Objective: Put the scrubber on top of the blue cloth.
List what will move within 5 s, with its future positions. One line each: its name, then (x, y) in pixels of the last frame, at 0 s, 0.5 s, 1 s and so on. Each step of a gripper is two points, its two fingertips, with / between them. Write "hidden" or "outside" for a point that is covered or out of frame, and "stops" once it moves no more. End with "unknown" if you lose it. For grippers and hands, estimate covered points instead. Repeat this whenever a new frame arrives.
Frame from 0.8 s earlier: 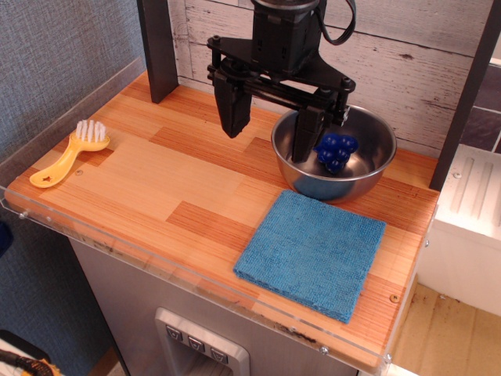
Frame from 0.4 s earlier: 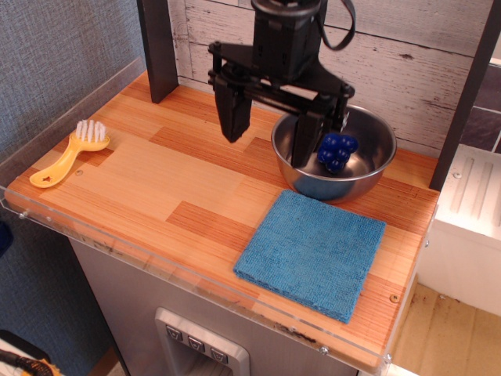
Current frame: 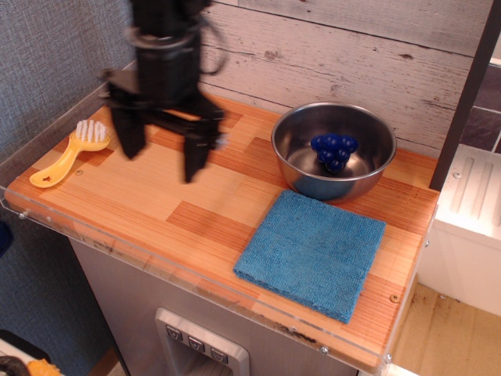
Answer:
yellow scrub brush: (72, 154) (72, 154) (72, 154) (73, 155) (77, 157) (81, 159) (94, 143) (124, 131) (234, 172) (310, 211) (329, 231)
black robot gripper: (132, 157)/(189, 182) (51, 158)/(100, 175) (48, 148)/(88, 164) (40, 148)/(76, 166) (50, 158)/(78, 172) (59, 168)/(80, 179) (71, 153)/(95, 162) (101, 142)/(131, 150) (212, 187)/(246, 197) (286, 225)/(321, 239) (296, 232)/(338, 249)

